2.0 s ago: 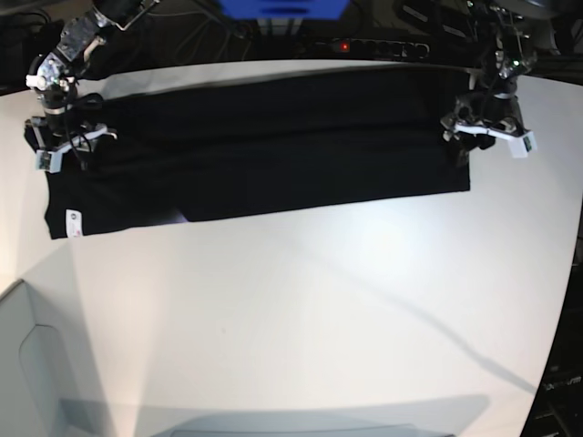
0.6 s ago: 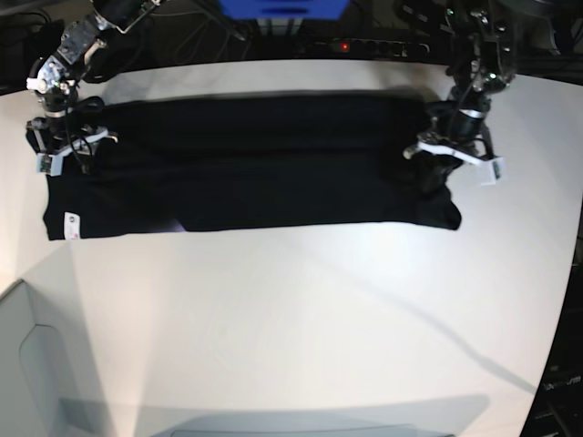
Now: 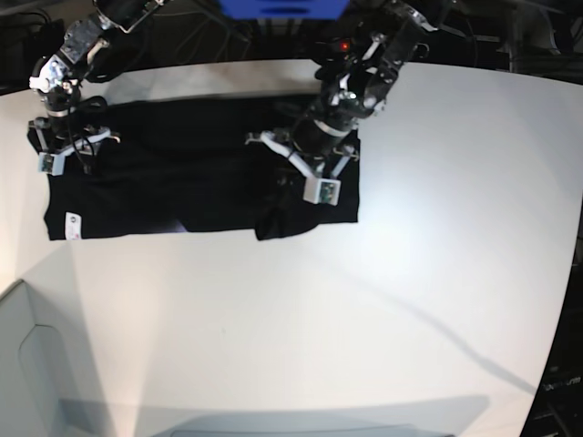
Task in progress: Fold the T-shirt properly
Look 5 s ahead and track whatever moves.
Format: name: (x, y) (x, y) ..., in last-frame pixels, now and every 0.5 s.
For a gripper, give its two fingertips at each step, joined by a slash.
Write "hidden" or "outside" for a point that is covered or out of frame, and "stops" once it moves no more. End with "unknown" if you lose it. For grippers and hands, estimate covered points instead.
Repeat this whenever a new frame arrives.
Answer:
black T-shirt with sun print: (202, 166) (189, 168) (182, 170) (185, 174) (188, 176) (190, 178) (191, 178) (192, 178) (192, 178) (192, 176) (212, 179)
robot's left gripper: (278, 187)/(273, 186) (223, 193)/(219, 192) (197, 197)/(193, 195) (213, 220)/(181, 206) (245, 184)/(226, 177) (147, 175)/(131, 159) (305, 200)/(285, 195) (313, 201)/(294, 197) (316, 201)/(297, 197) (320, 206)/(300, 203) (319, 206)/(300, 203)
robot's right gripper: (97, 168)/(76, 164) (97, 170)/(75, 167) (97, 171)/(75, 167) (100, 174)/(78, 172) (101, 180)/(79, 178) (102, 182)/(80, 179) (89, 200)/(66, 197) (74, 215)/(52, 211) (83, 201)/(60, 196) (74, 193)/(70, 193) (130, 227)/(125, 228)

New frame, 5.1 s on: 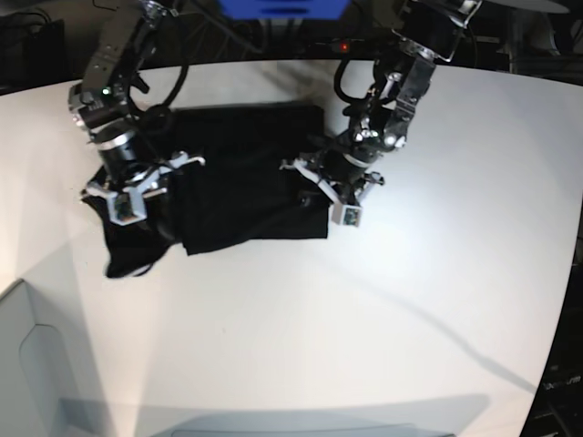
black T-shirt with sun print: (217, 180) (230, 180) (243, 180) (256, 180) (269, 179) (267, 178) (261, 177) stops
robot's left gripper: (319, 206)/(300, 203) (321, 206)/(302, 203) (370, 190)/(352, 190) (342, 198)/(342, 198) (356, 191)/(356, 191) (399, 197)/(396, 198) (399, 197)/(395, 198) (427, 196)/(424, 197) (500, 202)/(497, 204) (500, 202)/(496, 204) (517, 199)/(514, 201)
robot's right gripper: (166, 234)/(160, 235) (283, 199)/(279, 202) (263, 208)/(258, 211) (327, 197)/(322, 201) (340, 193)/(336, 197) (313, 198)/(310, 203) (293, 188)/(289, 192) (304, 179)/(280, 205) (258, 186)/(231, 208) (305, 122)/(285, 153) (293, 125)/(275, 158)

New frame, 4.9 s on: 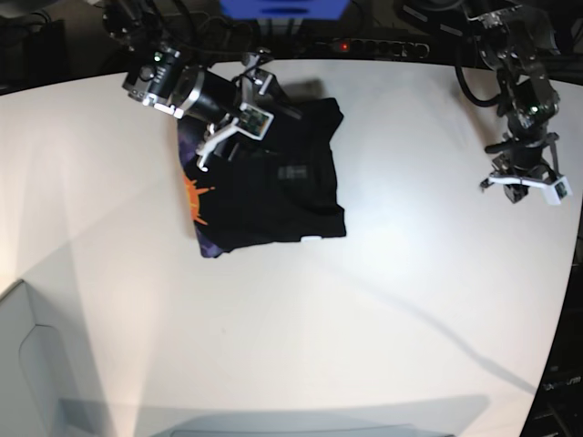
black T-shirt with sun print: (261, 175) (261, 175) (261, 175) (261, 174) (261, 174) (262, 176) (262, 176) (262, 177) (261, 183) (227, 191) (204, 182)
robot's left gripper: (517, 199)/(514, 201) (503, 193)/(498, 197) (388, 178)/(362, 188) (334, 176)/(306, 184) (336, 186)/(308, 191) (341, 182)/(314, 190) (352, 185)/(326, 193) (328, 179)/(303, 187) (320, 190)/(314, 192) (260, 223)/(255, 218) (203, 238)/(202, 227)
robot's right gripper: (295, 115)/(278, 148) (274, 211)/(249, 235) (248, 227)/(219, 247) (187, 223)/(157, 239) (170, 223)/(139, 237) (167, 223)/(137, 237) (167, 223)/(136, 237) (167, 223)/(136, 237) (138, 228)/(107, 239) (93, 214)/(62, 217) (75, 192)/(46, 188)

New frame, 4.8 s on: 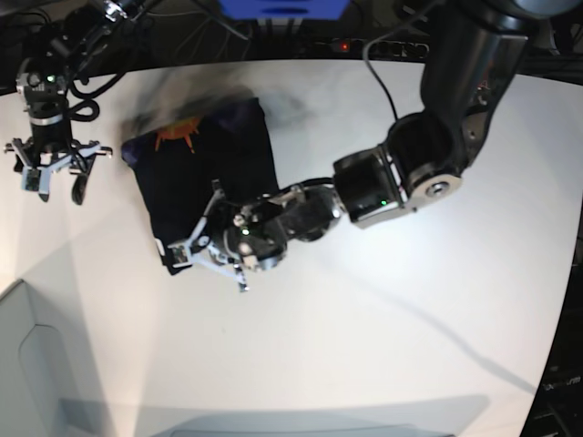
black T-shirt with sun print: (204, 182) (203, 181) (202, 180) (200, 180) (202, 179) (196, 174) (191, 172) stops
robot's left gripper: (220, 232)/(218, 225) (198, 265)/(190, 226) (336, 355)/(301, 326) (485, 232)/(448, 227) (483, 211)/(446, 205) (481, 203)/(444, 197) (492, 191)/(467, 189) (536, 125)/(536, 125) (468, 10)/(468, 10) (393, 8)/(392, 8) (376, 26)/(376, 26)
robot's right gripper: (82, 202)/(52, 200) (74, 184)/(45, 180) (140, 177)/(110, 181) (196, 155)/(194, 155) (187, 156)/(185, 156) (145, 150)/(143, 150) (98, 156)/(97, 156) (64, 73)/(63, 73) (102, 9)/(101, 9) (165, 2)/(164, 2) outside

